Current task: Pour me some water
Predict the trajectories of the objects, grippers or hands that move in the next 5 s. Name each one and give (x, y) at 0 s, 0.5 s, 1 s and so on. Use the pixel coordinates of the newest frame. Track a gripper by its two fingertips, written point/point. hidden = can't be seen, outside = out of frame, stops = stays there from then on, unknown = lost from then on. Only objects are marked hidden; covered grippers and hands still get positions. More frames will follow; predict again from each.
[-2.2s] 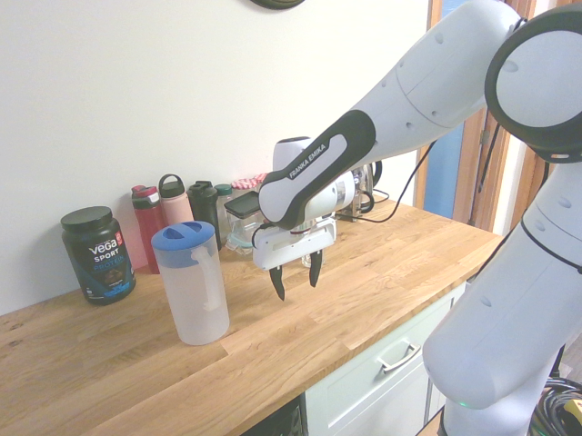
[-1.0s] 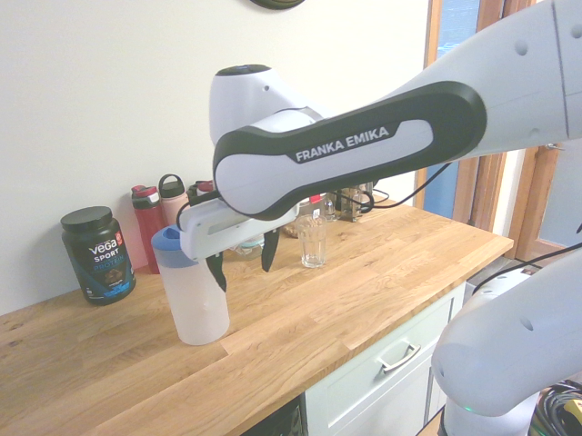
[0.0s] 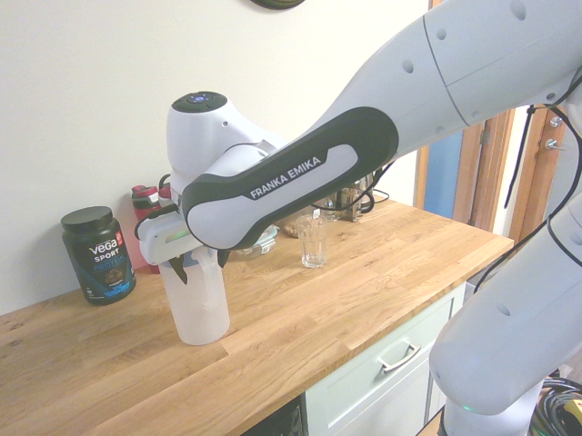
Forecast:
translucent pitcher with blue lid: (192, 282) (192, 282) (192, 282) (211, 276) (270, 255) (333, 246) (353, 235) (357, 221) (364, 209) (372, 199) (371, 194)
robot gripper: (185, 283)/(222, 267) (191, 284)/(217, 270) (199, 281)/(216, 267) (227, 271)/(239, 258) (294, 242)/(303, 235) (360, 229)/(365, 223) (379, 218)/(379, 213) (381, 203)/(378, 199) (382, 189)/(378, 186) (381, 176)/(376, 173) (378, 171)/(374, 168)

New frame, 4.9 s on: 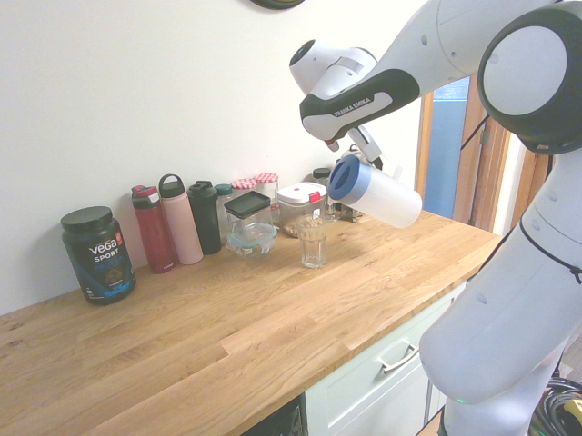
translucent pitcher with blue lid: (374, 192) (358, 205) (364, 204) (363, 200) (354, 211) (347, 225) (345, 224) (301, 238) (260, 253) (220, 268) (195, 278)
robot gripper: (381, 169)/(376, 166) (366, 183)/(362, 180) (371, 183)/(367, 180) (373, 178)/(369, 175) (370, 192)/(368, 188) (371, 210)/(371, 206) (373, 208)/(378, 203) (332, 222)/(342, 218) (283, 242)/(295, 238) (233, 262)/(247, 259) (204, 277)/(221, 273)

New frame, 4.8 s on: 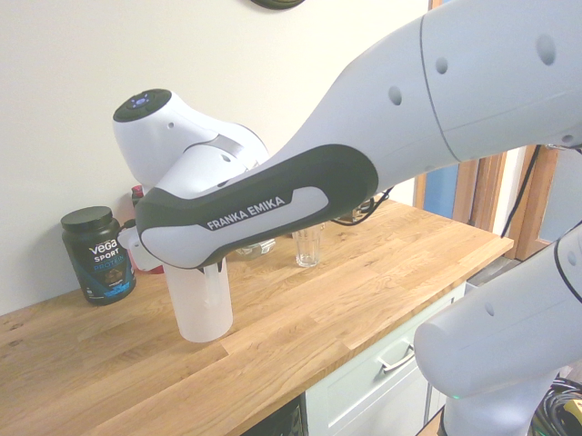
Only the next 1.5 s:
robot gripper: (204, 274)/(219, 272) (205, 281)/(224, 276) (206, 287)/(228, 280) (207, 292)/(232, 283)

